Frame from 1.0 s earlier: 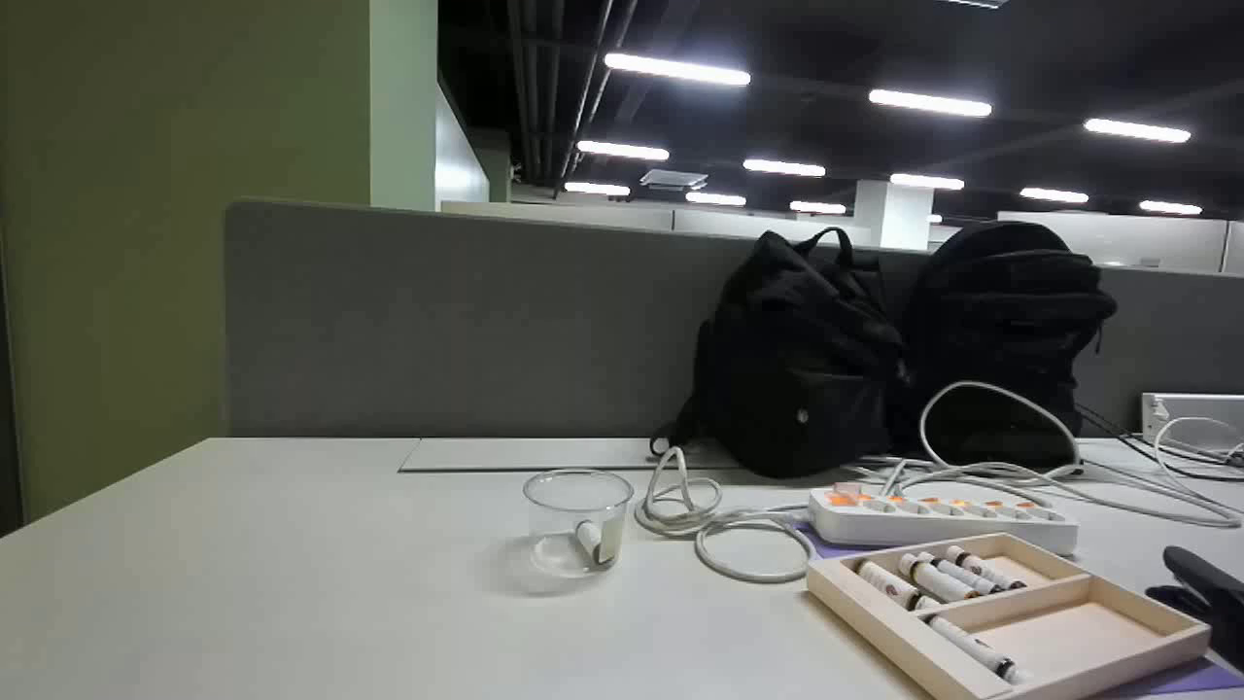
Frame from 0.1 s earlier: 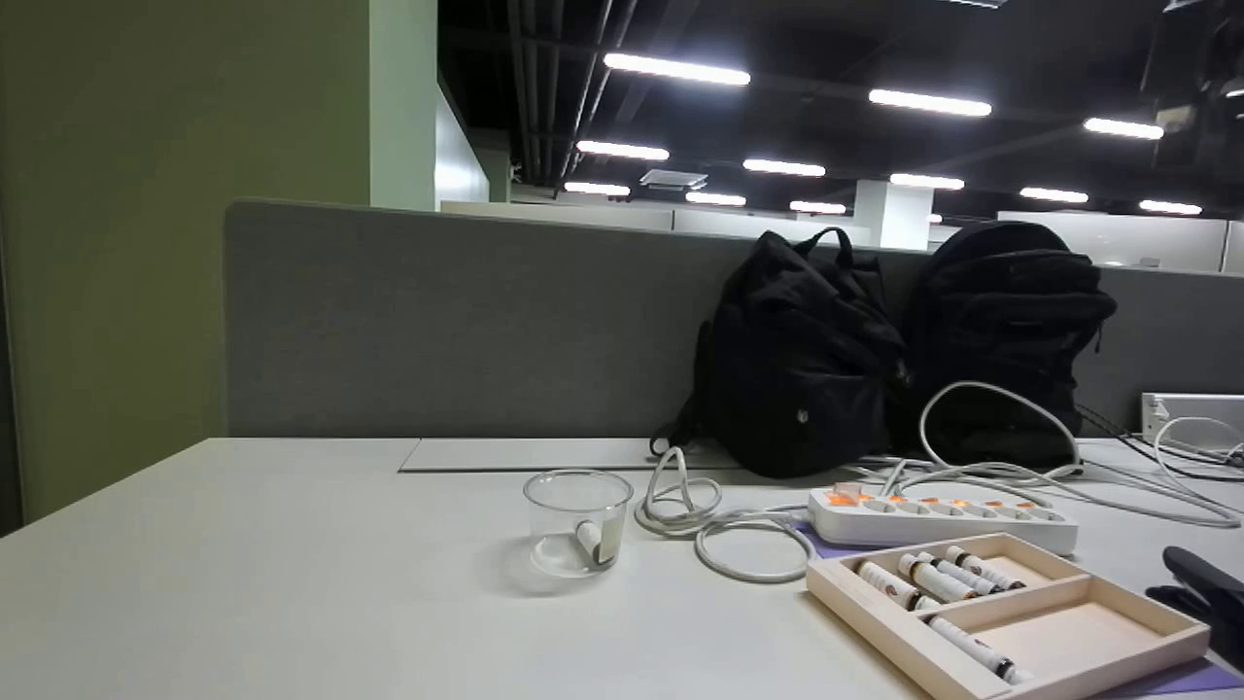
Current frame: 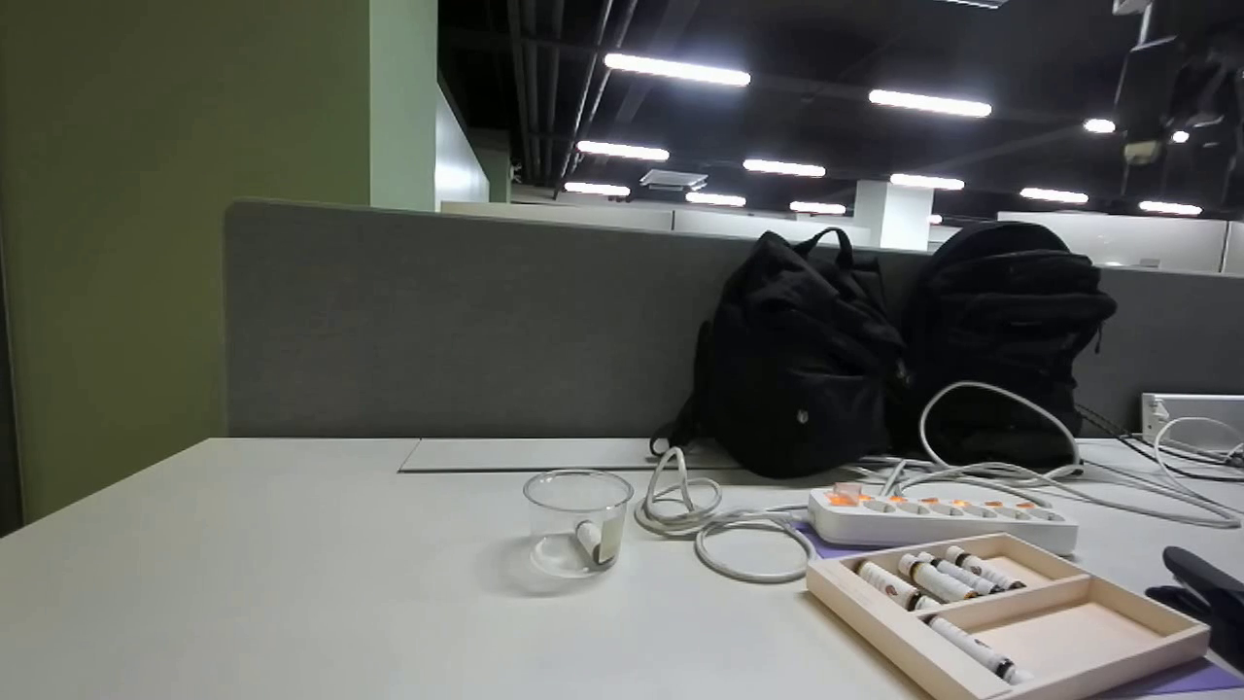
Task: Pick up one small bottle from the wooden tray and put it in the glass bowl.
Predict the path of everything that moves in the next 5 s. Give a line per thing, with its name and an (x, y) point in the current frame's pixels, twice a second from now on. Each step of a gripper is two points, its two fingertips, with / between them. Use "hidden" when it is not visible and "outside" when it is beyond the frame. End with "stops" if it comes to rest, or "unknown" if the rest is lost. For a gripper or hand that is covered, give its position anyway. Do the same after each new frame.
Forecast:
small white-labelled bottle: (892, 585) (892, 585) (892, 585) (892, 585) (892, 585) (892, 585) (892, 585) (892, 587) (892, 587) (877, 542) (801, 439)
black robot gripper: (1141, 183)/(1209, 185) (1056, 277)/(1118, 279) (1032, 288)/(1093, 290) (896, 404)/(950, 408) (875, 469)/(919, 471) (883, 520)/(917, 521) (891, 571)/(914, 571) (887, 589)/(926, 590) (891, 597)/(921, 593) (874, 549)/(895, 543) (795, 441)/(816, 436)

